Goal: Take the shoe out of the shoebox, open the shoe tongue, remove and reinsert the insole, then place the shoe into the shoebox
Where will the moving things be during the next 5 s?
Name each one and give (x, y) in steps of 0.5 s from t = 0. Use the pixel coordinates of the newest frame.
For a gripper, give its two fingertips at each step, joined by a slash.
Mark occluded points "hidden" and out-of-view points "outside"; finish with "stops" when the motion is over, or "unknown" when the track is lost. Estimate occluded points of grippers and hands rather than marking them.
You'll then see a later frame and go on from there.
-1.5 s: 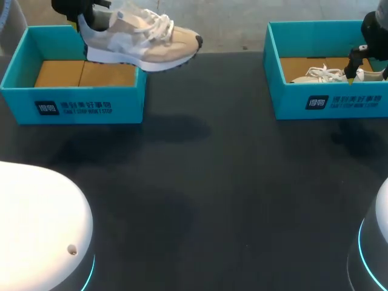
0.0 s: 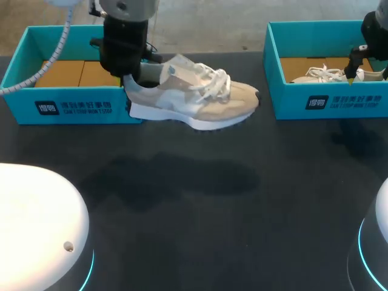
beige and white sneaker: (190, 96) (196, 109) (202, 122) (208, 135) (207, 150) (213, 159) (213, 163) stops
robot's left gripper: (128, 86)/(122, 85) (139, 101)/(133, 100) (142, 115)/(136, 115) (149, 135)/(144, 134) (153, 150)/(148, 149) (161, 157)/(156, 157) (160, 163)/(156, 163) (172, 160)/(145, 158) (170, 143)/(138, 147) (162, 137)/(128, 141) (162, 137)/(128, 142)

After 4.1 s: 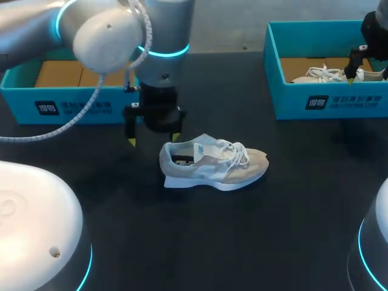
robot's left gripper: (169, 139)/(136, 144) (161, 137)/(127, 141) (163, 137)/(129, 143) (153, 127)/(123, 142) (140, 127)/(115, 148) (134, 133)/(115, 158) (125, 141)/(111, 168) (121, 149)/(111, 177) stops

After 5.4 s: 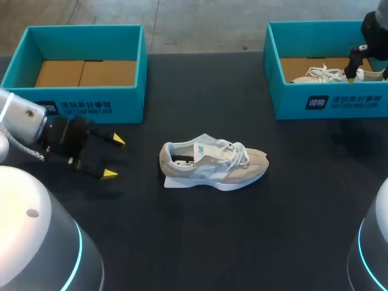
robot's left gripper: (122, 146)/(116, 173) (124, 152)/(120, 178) (124, 152)/(120, 177) (129, 152)/(124, 177) (148, 151)/(147, 175) (162, 154)/(161, 177) (172, 157)/(171, 180) (178, 159)/(176, 181) (176, 155)/(175, 177) (178, 157)/(176, 179) (179, 158)/(177, 178)

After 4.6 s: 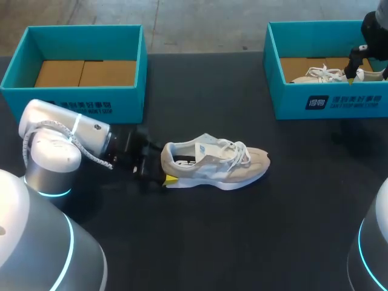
robot's right gripper: (350, 83)/(382, 78) (350, 83)/(382, 78) (350, 83)/(382, 78) (350, 83)/(382, 78) (344, 81)/(376, 77) (310, 86)/(343, 84) (290, 101)/(322, 102) (287, 103)/(319, 104) (255, 113)/(288, 115) (227, 127)/(261, 128) (209, 143)/(243, 145)

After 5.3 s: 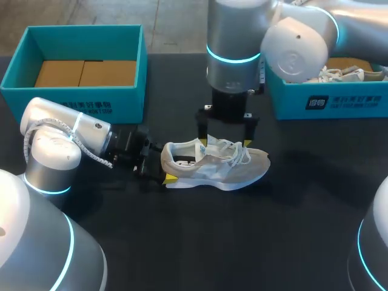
robot's right gripper: (207, 145)/(241, 146) (201, 144)/(234, 144) (192, 149)/(225, 147) (187, 152)/(219, 150) (187, 154)/(219, 152) (190, 156)/(221, 151) (188, 156)/(218, 150) (194, 162)/(224, 157) (200, 160)/(229, 155) (201, 163)/(228, 156) (216, 156)/(227, 153)

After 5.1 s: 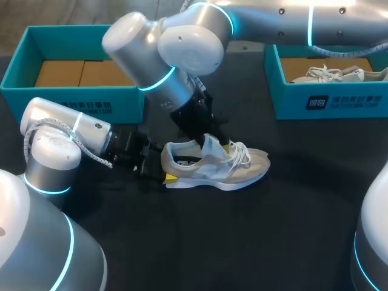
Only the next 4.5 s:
robot's right gripper: (218, 154)/(228, 151) (236, 150)/(243, 148) (247, 148)/(254, 146) (252, 149)/(253, 149) (259, 149)/(260, 149) (258, 155)/(278, 153) (252, 151)/(283, 147) (248, 134)/(268, 128) (236, 120)/(236, 120) (216, 123)/(216, 123)

